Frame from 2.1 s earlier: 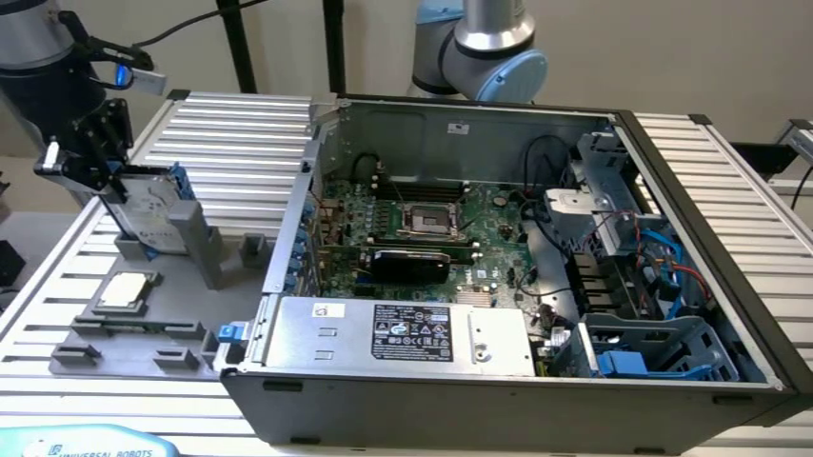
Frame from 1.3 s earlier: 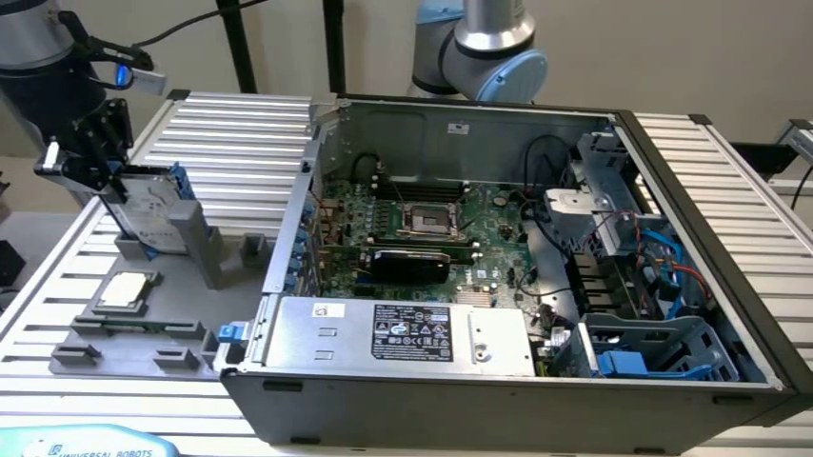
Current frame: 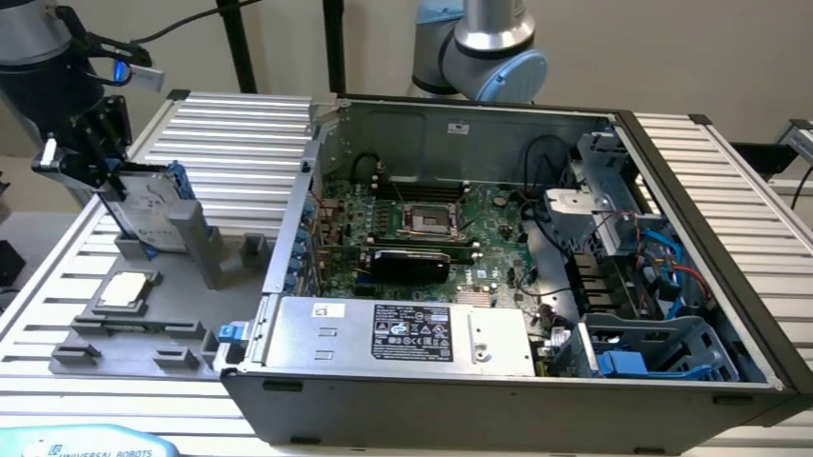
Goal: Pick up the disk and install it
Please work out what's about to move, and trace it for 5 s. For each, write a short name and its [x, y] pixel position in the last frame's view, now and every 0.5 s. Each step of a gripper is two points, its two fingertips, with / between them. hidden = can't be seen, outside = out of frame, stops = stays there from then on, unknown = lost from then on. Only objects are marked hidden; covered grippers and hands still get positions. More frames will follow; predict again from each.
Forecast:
hard disk in blue caddy: [158, 211] [152, 200] [146, 188] [140, 174] [134, 159] [128, 145] [136, 126] [143, 107] [150, 89] [165, 81] [182, 76]
gripper: [129, 188]/[121, 201] [125, 180]/[116, 193] [118, 168]/[109, 181] [109, 152]/[100, 165] [101, 136]/[90, 149] [94, 118]/[83, 131] [93, 100]/[81, 112] [101, 80]/[90, 92] [114, 59]/[103, 71] [130, 44]/[118, 56] [147, 38]/[137, 50]

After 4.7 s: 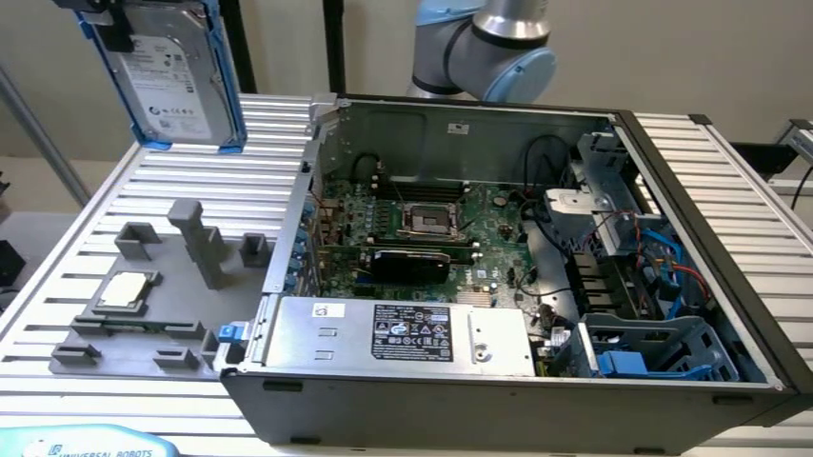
hard disk in blue caddy: [171, 77] [190, 75] [209, 74] [230, 76] [251, 78] [273, 83] [295, 89] [317, 94] [340, 100] [364, 107] [390, 112]
gripper: [136, 41]/[126, 53] [155, 37]/[145, 49] [175, 35]/[166, 47] [197, 35]/[188, 47] [220, 38]/[212, 51] [245, 43]/[238, 56] [264, 49]/[257, 62] [283, 56]/[277, 70] [304, 63]/[299, 77] [328, 68]/[325, 83] [354, 72]/[352, 87]

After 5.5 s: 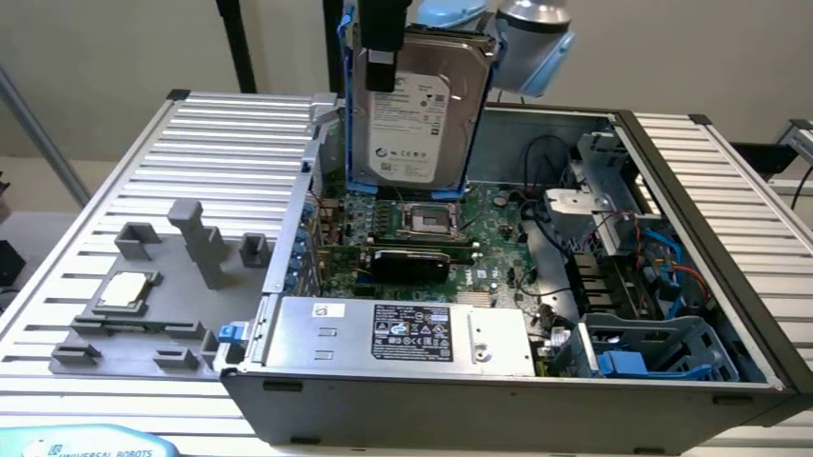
hard disk in blue caddy: [417, 117] [447, 120] [478, 126] [509, 132] [537, 140] [561, 147] [584, 156] [606, 165] [623, 180] [641, 195] [659, 209]
gripper: [381, 76]/[380, 91] [409, 81]/[410, 97] [438, 86]/[439, 103] [467, 92]/[470, 109] [494, 99]/[499, 116] [518, 106]/[524, 124] [541, 114]/[548, 133] [563, 122]/[571, 142] [582, 134]/[591, 155] [599, 147]/[610, 169] [618, 161]/[630, 185]

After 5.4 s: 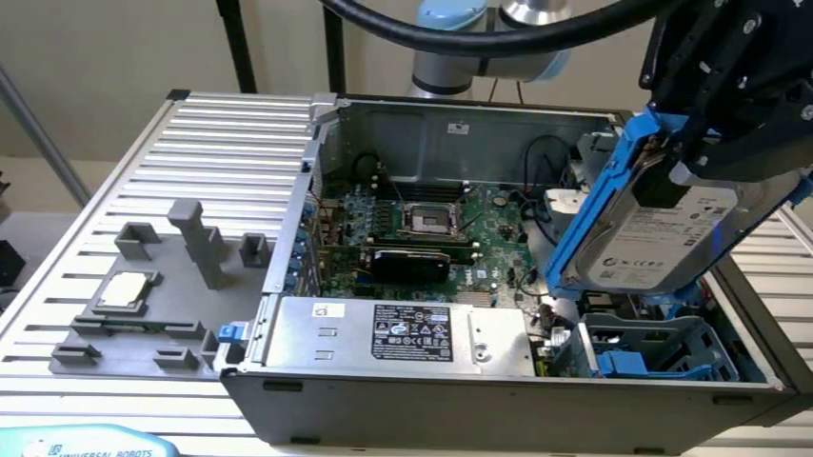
hard disk in blue caddy: [673, 221] [698, 232] [722, 242] [742, 243] [749, 245] [748, 248] [746, 250] [745, 252] [741, 256] [732, 261] [723, 266]
gripper: [635, 173]/[648, 198] [662, 186]/[678, 213] [698, 193]/[716, 220] [729, 194]/[749, 222] [738, 199]/[758, 226] [734, 204]/[755, 231] [733, 204]/[754, 231] [733, 204]/[754, 231] [731, 206]/[752, 233] [716, 211]/[736, 239] [707, 221]/[726, 249]

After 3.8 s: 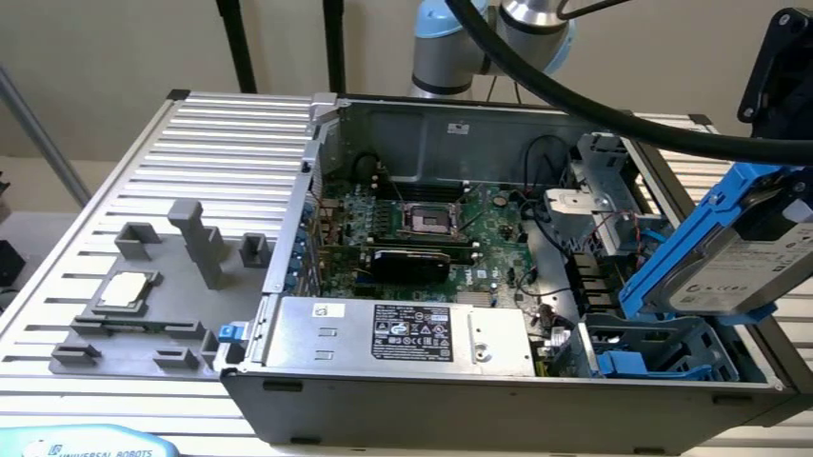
hard disk in blue caddy: [744, 254] [735, 259] [726, 264] [717, 269] [708, 274] [705, 278] [703, 281] [701, 283] [699, 285] stops
gripper: [733, 204]/[754, 232] [722, 209]/[743, 236] [711, 217]/[730, 245] [703, 227]/[721, 254] [698, 232]/[716, 260] [696, 234]/[714, 262] [692, 239]/[710, 266] [690, 242]/[706, 269] [688, 245]/[703, 272] stops

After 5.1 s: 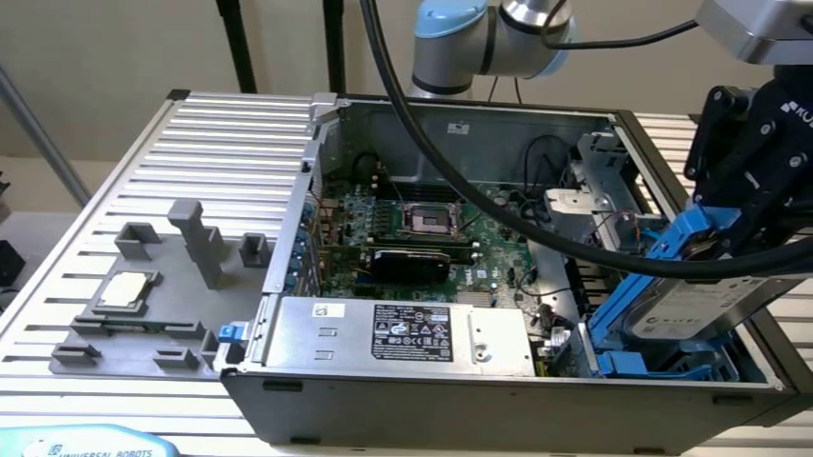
hard disk in blue caddy: [695, 288] [693, 289] [691, 289] [690, 289] [688, 290] [686, 292] [683, 295] [681, 298] [678, 301] [674, 306] [670, 311]
gripper: [683, 249]/[698, 276] [680, 248]/[695, 275] [676, 246]/[691, 273] [674, 246]/[688, 272] [671, 249]/[685, 275] [670, 251]/[683, 277] [668, 253]/[681, 279] [666, 256]/[679, 282] [664, 259]/[677, 285] [660, 264]/[673, 289] [655, 269]/[668, 295]

